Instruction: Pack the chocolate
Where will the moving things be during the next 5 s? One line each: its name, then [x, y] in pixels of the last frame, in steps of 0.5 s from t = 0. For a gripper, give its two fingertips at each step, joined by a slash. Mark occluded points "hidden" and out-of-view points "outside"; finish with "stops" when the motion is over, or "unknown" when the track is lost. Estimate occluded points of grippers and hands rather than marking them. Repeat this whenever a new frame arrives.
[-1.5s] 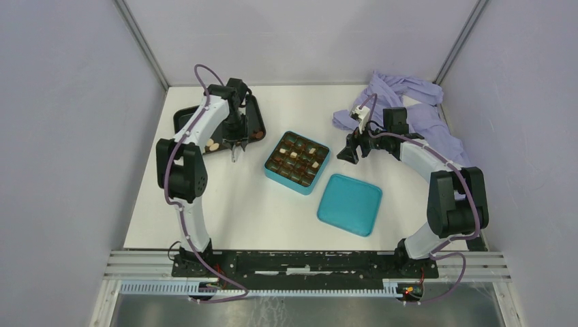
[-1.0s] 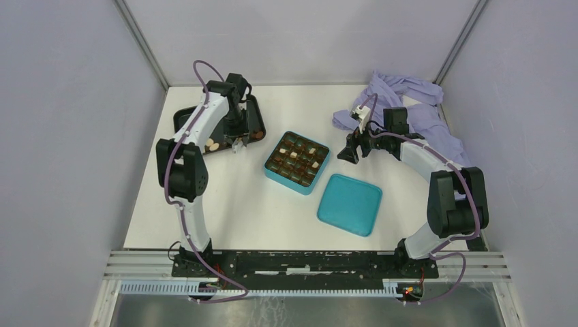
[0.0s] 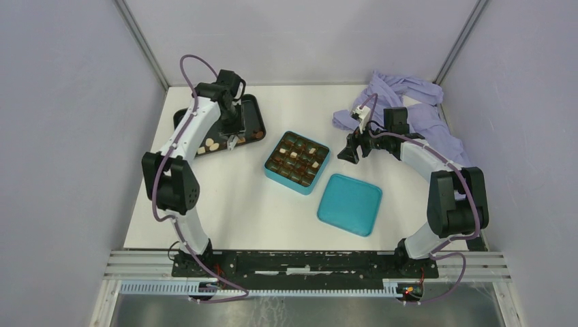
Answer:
metal tongs: [234, 137] [244, 149] [254, 161] [259, 170] [257, 172] [256, 171] [257, 157] [231, 133] [229, 139] stops
small caramel chocolate: hidden hidden hidden [280, 155] [275, 162] [273, 167] stops
robot's left gripper: [233, 140]/[241, 139] [239, 148]/[247, 147] [255, 168]/[263, 167] [257, 176]/[265, 176] [254, 178]/[262, 178] [253, 177]/[262, 177] [253, 163]/[262, 163] [228, 139]/[235, 136] [229, 145]/[237, 142] [228, 147]/[238, 145] [229, 150]/[239, 147]

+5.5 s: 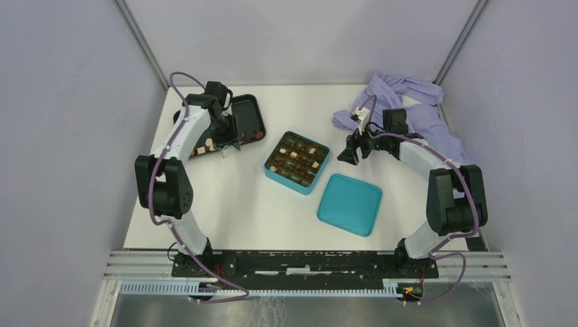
teal chocolate box: [297, 162] [297, 162] [297, 162] [297, 162] [297, 162] [297, 162] [297, 162] [298, 163] [298, 164] [306, 133] [308, 134]
metal tongs: [232, 145] [233, 146] [241, 150] [249, 153] [257, 159] [264, 175] [264, 172] [263, 171] [262, 169] [258, 158] [257, 155]
small caramel chocolate: [273, 168] [273, 168] [273, 168] [273, 168] [273, 168] hidden hidden hidden [275, 173] [281, 144] [283, 144]
round caramel chocolate: [241, 140] [241, 140] [254, 140] [267, 139] [279, 144] [286, 164] [283, 160] [283, 157] [282, 155] [278, 135] [276, 130]
robot's left gripper: [229, 151]/[240, 149] [231, 152]/[240, 150] [232, 147]/[239, 145] [235, 141]/[243, 140] [257, 165]/[264, 165] [264, 180]/[272, 181] [263, 174]/[270, 175] [261, 175]/[268, 176] [259, 174]/[267, 174] [257, 163]/[265, 163] [258, 159]/[266, 160]
robot's right gripper: [338, 157]/[347, 144] [338, 157]/[347, 144] [338, 157]/[347, 144] [338, 157]/[347, 144] [338, 158]/[347, 145] [338, 158]/[347, 145] [320, 144]/[328, 130] [310, 147]/[316, 135] [312, 144]/[312, 144] [321, 112]/[321, 112] [324, 113]/[324, 113]

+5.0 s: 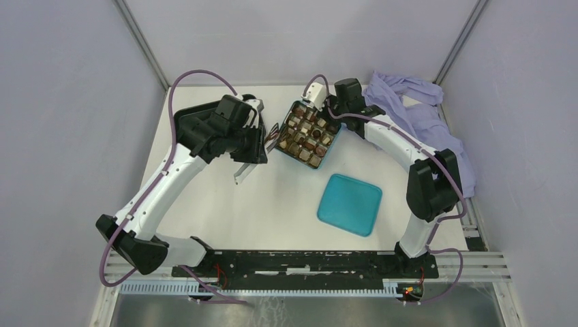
teal chocolate box: [308, 135] [302, 147] [298, 162] stops
metal tongs: [257, 154] [260, 158] [263, 167] [262, 174] [264, 178] [264, 179] [262, 175] [248, 154] [233, 135] [227, 138] [227, 139]
small caramel chocolate: [283, 145] [277, 156] [274, 167] stops
round caramel chocolate: [275, 130] [280, 134] [285, 144] [284, 156] [284, 163] [284, 170] stops
robot's left gripper: [258, 159]/[266, 160] [261, 162]/[268, 162] [260, 173]/[268, 174] [261, 177]/[268, 178] [262, 182]/[269, 183] [261, 183]/[271, 184] [260, 177]/[269, 178] [250, 143]/[258, 142] [231, 142]/[239, 141] [224, 143]/[232, 142] [223, 144]/[232, 143]
robot's right gripper: [324, 114]/[324, 114] [317, 123]/[317, 123] [313, 145]/[315, 142] [314, 141]/[326, 125] [326, 149]/[338, 133] [329, 151]/[340, 135] [329, 150]/[341, 134] [331, 152]/[343, 136] [334, 154]/[346, 138] stops

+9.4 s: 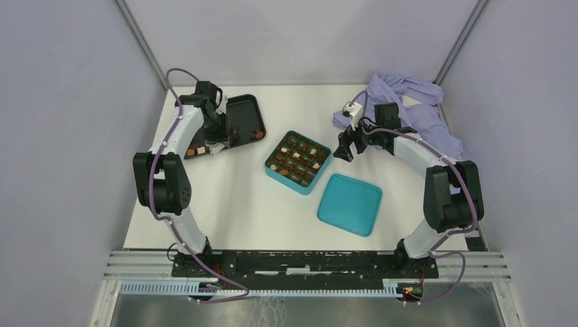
teal chocolate box: [298, 162] [298, 162] [298, 162] [298, 162] [298, 162] [298, 162] [299, 161] [304, 144] [306, 138] [301, 143] [299, 147]
metal tongs: [223, 141] [221, 139] [220, 137] [218, 135] [224, 135] [230, 135] [235, 138] [245, 140] [255, 148] [266, 162] [269, 168]
small caramel chocolate: [274, 167] [274, 167] [274, 167] [274, 167] [274, 167] [274, 167] [275, 167] [280, 151] [282, 145] [277, 149] [275, 151]
round caramel chocolate: [284, 172] [284, 172] [284, 172] [284, 172] [284, 172] [284, 172] [286, 172] [290, 157] [292, 151] [287, 155] hidden
dark brown chocolate: [233, 136] [232, 134] [231, 131] [229, 127] [237, 122] [245, 117] [254, 117] [268, 118] [281, 126] [294, 144] [297, 152]
robot's left gripper: [223, 147]/[229, 146] [223, 146]/[229, 145] [223, 144]/[229, 143] [220, 140]/[226, 138] [223, 138]/[228, 136] [231, 138]/[235, 136] [237, 144]/[241, 141] [247, 147]/[251, 144] [256, 153]/[260, 151] [268, 169]/[272, 168] [269, 175]/[274, 174]
robot's right gripper: [334, 154]/[346, 138] [334, 154]/[346, 138] [333, 155]/[344, 139] [328, 151]/[337, 135] [311, 145]/[318, 129] [315, 146]/[322, 135] [317, 142]/[317, 142] [321, 126]/[321, 126] [322, 116]/[322, 116] [317, 124]/[317, 124] [319, 130]/[319, 129]

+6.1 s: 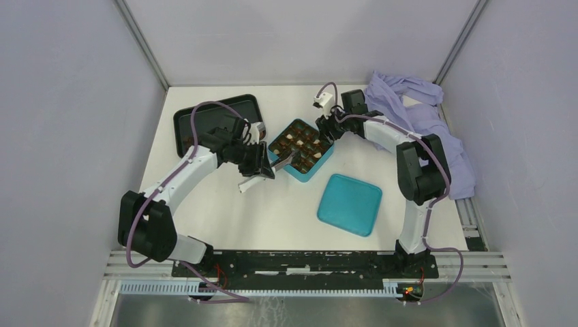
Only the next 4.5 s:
metal tongs: [268, 172] [264, 153] [243, 134] [219, 131] [219, 134] [219, 135] [219, 135] stops
robot's left gripper: [266, 177]/[274, 176] [266, 157]/[272, 157] [246, 139]/[252, 137] [221, 133]/[227, 132] [220, 138]/[226, 137] [218, 139]/[225, 138] [217, 139]/[225, 138] [219, 139]/[226, 138] stops
robot's right gripper: [319, 138]/[326, 129] [325, 141]/[334, 129] [334, 151]/[342, 138] [334, 154]/[342, 141] stops

